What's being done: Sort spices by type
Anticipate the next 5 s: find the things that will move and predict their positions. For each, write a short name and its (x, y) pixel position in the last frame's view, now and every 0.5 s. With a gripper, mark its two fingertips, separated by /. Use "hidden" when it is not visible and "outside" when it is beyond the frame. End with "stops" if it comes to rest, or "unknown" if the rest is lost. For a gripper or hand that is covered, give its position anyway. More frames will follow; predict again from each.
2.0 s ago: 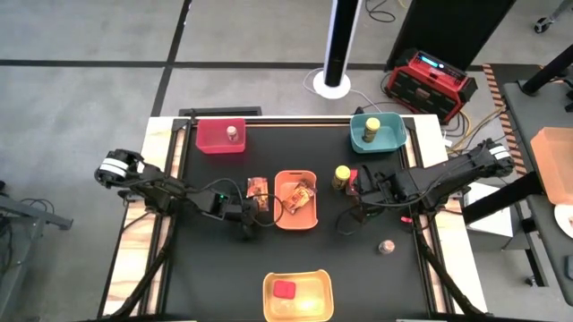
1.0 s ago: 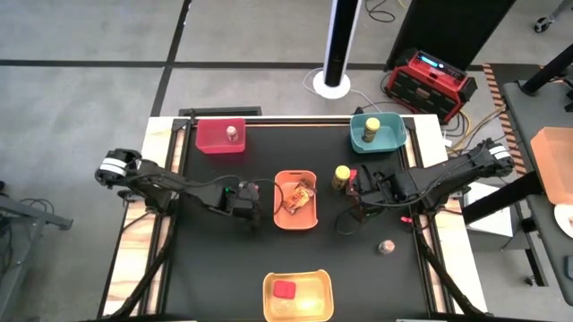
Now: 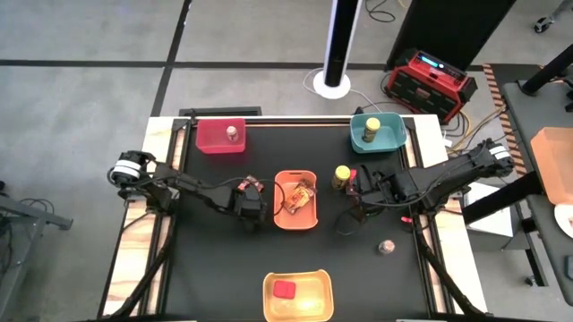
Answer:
orange snack packet: (248, 191) (250, 194) (257, 203) (282, 222) (291, 231) (293, 234) (291, 218) (289, 197) (289, 188) (290, 196) (286, 207)
left gripper: (245, 191)/(249, 195) (244, 193)/(247, 198) (246, 198)/(245, 203) (275, 216)/(277, 221) (283, 224)/(286, 228) (284, 224)/(286, 229) (274, 214)/(282, 225) (261, 200)/(276, 221) (239, 183)/(254, 203) (216, 169)/(233, 184) (212, 166)/(229, 182)
right gripper: (353, 186)/(349, 206) (346, 185)/(343, 205) (323, 187)/(322, 207) (306, 200)/(306, 219) (290, 211)/(298, 231) (290, 221)/(295, 232) (291, 210)/(294, 218) (292, 195)/(294, 200) (294, 186)/(294, 191) (298, 194)/(298, 199) (294, 206)/(294, 210)

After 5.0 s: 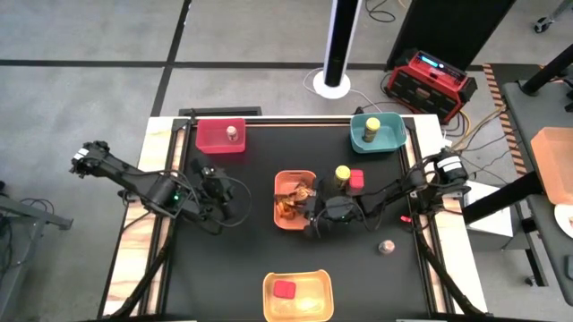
left gripper: (212, 166)/(229, 182) (212, 166)/(229, 182) (212, 166)/(229, 182) (212, 166)/(229, 182) (213, 166)/(230, 182) (225, 176)/(242, 193) (233, 183)/(250, 201) stops
right gripper: (294, 206)/(294, 210) (294, 209)/(294, 214) (295, 209)/(295, 216) (297, 203)/(297, 217) (307, 196)/(307, 212) (331, 189)/(330, 206) (350, 183)/(347, 202) (340, 171)/(345, 190) (333, 171)/(349, 180) (331, 175)/(348, 181) (332, 177)/(346, 182)

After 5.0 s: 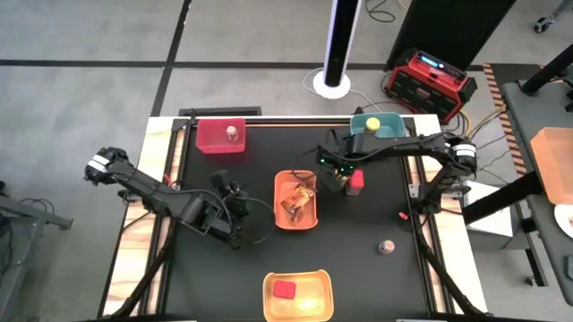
yellow-lidded spice jar: (340, 178) (340, 177) (337, 174) (349, 151) (363, 137) (376, 134) (389, 131) (386, 134) (384, 135) stops
right gripper: (332, 177)/(346, 182) (333, 176)/(346, 181) (331, 173)/(344, 178) (342, 150)/(355, 156) (356, 137)/(369, 143) (369, 133)/(382, 139) (382, 130)/(395, 135) (379, 133)/(392, 138) (377, 134)/(390, 139) stops

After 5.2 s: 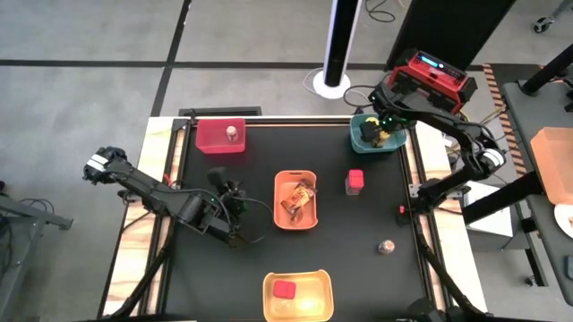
right gripper: (372, 135)/(389, 141) (372, 129)/(391, 135) (371, 136)/(390, 142) (371, 138)/(389, 144) (372, 136)/(388, 143) (376, 134)/(391, 139) (373, 138)/(390, 144) (361, 177)/(374, 188) (370, 215)/(375, 235) (381, 234)/(382, 255) (381, 237)/(382, 256)

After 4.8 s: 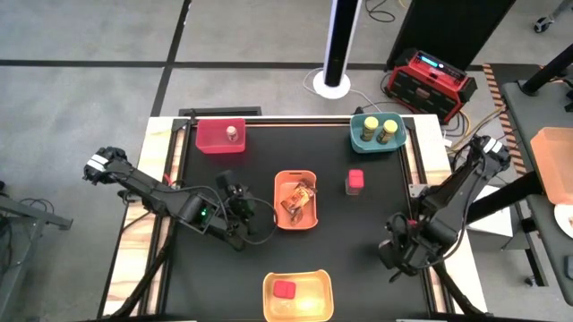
small clear-capped spice shaker: (386, 247) hidden hidden (381, 241) (361, 231) (317, 203) (280, 170) (272, 181) (268, 187) stops
left gripper: (238, 182)/(254, 200) (238, 182)/(254, 199) (239, 182)/(255, 199) (240, 182)/(256, 200) (252, 197)/(260, 220) (253, 197)/(261, 220) (243, 186)/(250, 208) (249, 183)/(257, 204) (256, 181)/(263, 200) (260, 181)/(268, 198) (261, 181)/(269, 198)
right gripper: (381, 236)/(382, 256) (381, 239)/(382, 256) (383, 241)/(381, 253) (381, 237)/(378, 250) (362, 225)/(359, 238) (319, 198)/(317, 210) (282, 165)/(281, 177) (274, 175)/(274, 188) (269, 182)/(269, 194) (269, 182)/(269, 195) (278, 174)/(275, 192)

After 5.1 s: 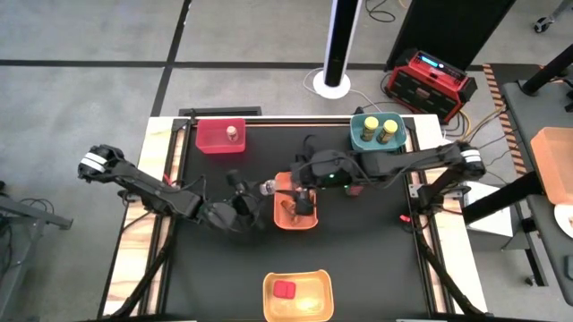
small clear-capped spice shaker: (268, 188) (273, 196) (275, 210) (282, 213) (286, 211) (286, 206) (290, 203) (297, 197) (303, 193) stops
left gripper: (261, 182)/(269, 198) (264, 189)/(271, 207) (271, 201)/(274, 219) (278, 203)/(280, 223) (282, 201)/(284, 221) (280, 194)/(285, 215) (281, 189)/(288, 211) (290, 187)/(297, 208) (296, 185)/(305, 206) stops
right gripper: (280, 172)/(277, 191) (288, 177)/(284, 199) (289, 192)/(289, 216) (284, 199)/(284, 221) (279, 201)/(279, 221) (279, 195)/(278, 214) (285, 191)/(282, 211) (295, 186)/(288, 205) (303, 182)/(292, 200) stops

